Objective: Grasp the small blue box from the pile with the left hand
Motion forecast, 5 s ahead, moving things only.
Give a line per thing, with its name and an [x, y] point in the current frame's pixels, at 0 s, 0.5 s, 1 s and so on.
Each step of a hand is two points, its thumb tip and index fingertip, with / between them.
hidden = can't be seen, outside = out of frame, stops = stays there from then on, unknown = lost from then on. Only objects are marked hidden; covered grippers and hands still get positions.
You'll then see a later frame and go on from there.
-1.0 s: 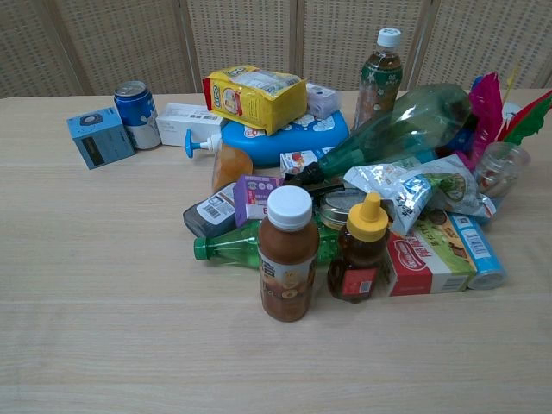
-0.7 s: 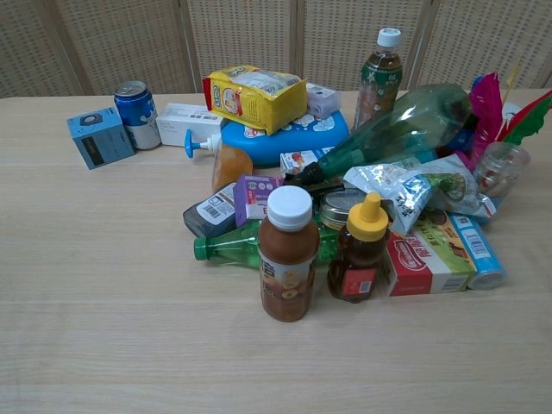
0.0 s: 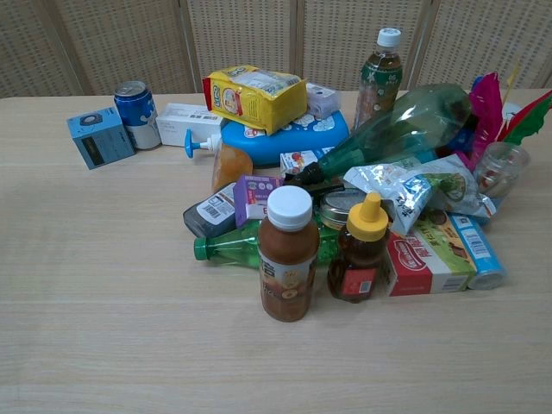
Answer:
small blue box: [101, 137] [101, 137] [101, 137] [101, 137] [95, 145] [93, 165] [104, 184] [104, 183] [104, 166] [102, 119] hidden
left robot hand: outside [0, 158]/[24, 97] [58, 152]/[72, 99] [78, 157]/[90, 107] [76, 170]/[92, 116] [67, 187]/[95, 127] [78, 196]/[116, 131] [96, 201]/[127, 143] [122, 177]/[135, 142] [119, 127]/[131, 88] outside

